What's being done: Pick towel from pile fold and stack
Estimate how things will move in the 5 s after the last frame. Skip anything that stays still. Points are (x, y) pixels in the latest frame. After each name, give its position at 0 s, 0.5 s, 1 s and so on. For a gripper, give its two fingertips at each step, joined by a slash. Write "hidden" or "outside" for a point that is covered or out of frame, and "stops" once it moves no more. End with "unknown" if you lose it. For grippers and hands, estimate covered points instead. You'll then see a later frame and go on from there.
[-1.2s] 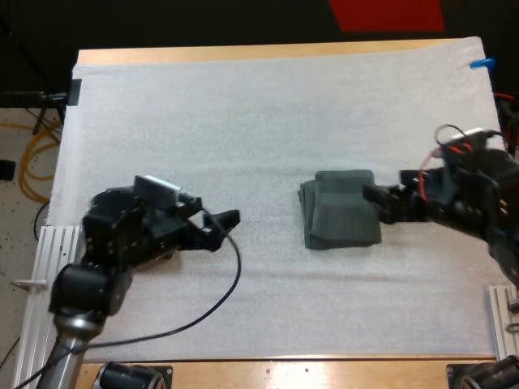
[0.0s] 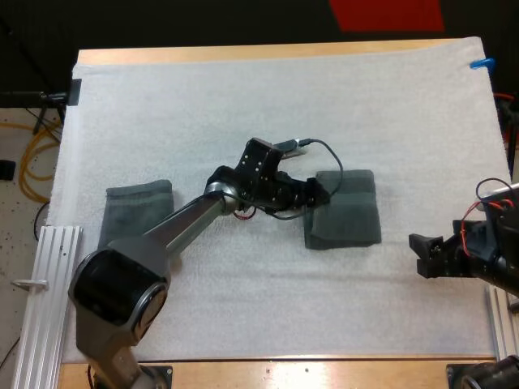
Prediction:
folded dark grey towel: (341, 209) (320, 211) (299, 212) (265, 212) (175, 206) (133, 208) (131, 218) (128, 223) stops
robot's left gripper: (309, 203)/(340, 192) (321, 213)/(352, 200) (335, 210)/(339, 208) (243, 193)/(246, 193) (149, 190)/(151, 190) (109, 195)/(111, 195) (100, 203)/(121, 201) (83, 181)/(110, 179) (131, 147)/(161, 151) (100, 142)/(131, 143) (74, 179)/(108, 180)
robot's right gripper: (414, 241)/(453, 217) (419, 243)/(459, 220) (419, 243)/(460, 221) (422, 241)/(463, 219) (421, 237)/(462, 215) (421, 237)/(462, 215) (421, 237)/(462, 215) (420, 236)/(462, 214) (413, 218)/(455, 197) (454, 177)/(500, 165) (493, 197)/outside

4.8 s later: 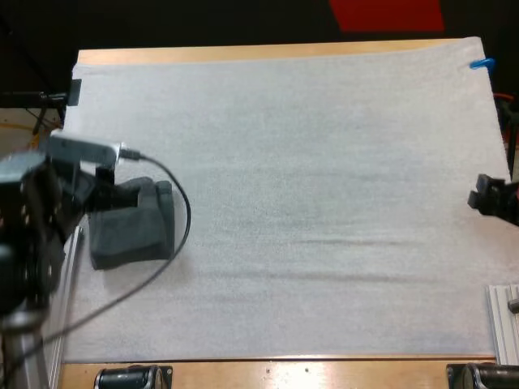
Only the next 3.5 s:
robot's left gripper: (78, 155)/(111, 156) (68, 230)/(104, 231) (107, 291)/(138, 294) (120, 301)/(149, 304) (103, 262)/(135, 266) (114, 275)/(144, 278) (115, 275)/(144, 278) (126, 275)/(155, 282)
robot's right gripper: (484, 184)/outside (516, 220)/outside (510, 276)/outside (498, 282)/outside (504, 258)/outside (481, 268)/outside (481, 268)/outside (472, 270)/outside

